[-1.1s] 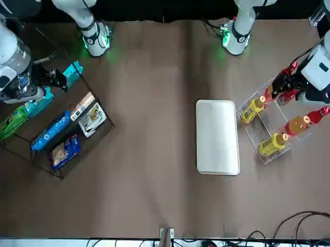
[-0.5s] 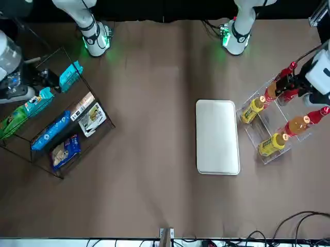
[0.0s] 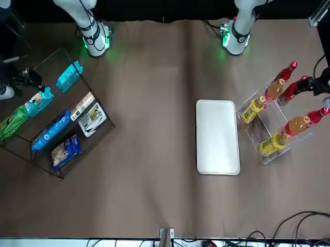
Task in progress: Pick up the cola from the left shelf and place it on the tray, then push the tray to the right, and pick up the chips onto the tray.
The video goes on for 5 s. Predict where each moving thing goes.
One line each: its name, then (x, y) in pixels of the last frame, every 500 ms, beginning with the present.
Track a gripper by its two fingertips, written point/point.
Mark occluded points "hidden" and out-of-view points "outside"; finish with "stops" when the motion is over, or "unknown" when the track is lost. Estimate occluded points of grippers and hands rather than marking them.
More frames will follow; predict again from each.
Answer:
red cola bottle: (292, 92) (292, 92) (292, 92) (296, 90) (301, 89) (304, 89) (281, 107) (250, 125) (228, 139) (225, 138) (225, 138)
teal chips packet: (38, 103) (38, 103) (38, 103) (38, 103) (38, 103) (38, 103) (38, 103) (36, 103) (35, 103) (34, 102) (32, 101)
left gripper: (43, 90)/(41, 79) (43, 92)/(41, 81) (44, 96)/(42, 85) (45, 97)/(43, 87) (46, 99)/(44, 89) (47, 100)/(45, 91) (46, 100)/(43, 91) (44, 101)/(41, 90) (42, 101)/(38, 89) (41, 100)/(37, 87) (38, 98)/(34, 83)
right gripper: (296, 84)/(296, 94) (295, 74)/(296, 84) (297, 75)/(300, 84) (303, 74)/(307, 82) (309, 72)/(314, 80) (314, 72)/(318, 80) (288, 93)/(291, 100) (254, 117)/(256, 123) (228, 133)/(231, 139) (226, 137)/(227, 142) (229, 143)/(230, 148)

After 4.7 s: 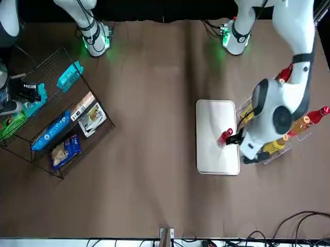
red cola bottle: (225, 138) (225, 138) (225, 138) (225, 138) (224, 139) (215, 138) (188, 129) (164, 121) (159, 120) stops
white rectangular tray: (218, 137) (218, 137) (218, 137) (218, 137) (216, 139) (207, 138) (182, 130) (161, 122) (156, 121) stops
teal chips packet: (34, 101) (31, 101) (39, 100) (55, 98) (76, 95) (97, 95) (119, 100) (134, 107) hidden hidden hidden
left gripper: (40, 99)/(37, 85) (36, 97)/(33, 82) (44, 97)/(40, 80) (60, 95)/(56, 79) (80, 92)/(79, 78) (102, 92)/(102, 80) (123, 99)/(125, 91) (139, 110)/(143, 103) (142, 122)/(145, 114) (142, 127)/(146, 118) (143, 128)/(148, 119)
right gripper: (227, 138)/(227, 143) (230, 145)/(231, 150) (231, 144)/(232, 149) (231, 141)/(233, 146) (230, 140)/(232, 145) (221, 136)/(222, 141) (195, 127)/(196, 132) (172, 118)/(173, 123) (170, 121)/(172, 126) (187, 128)/(189, 135) (227, 128)/(228, 137)

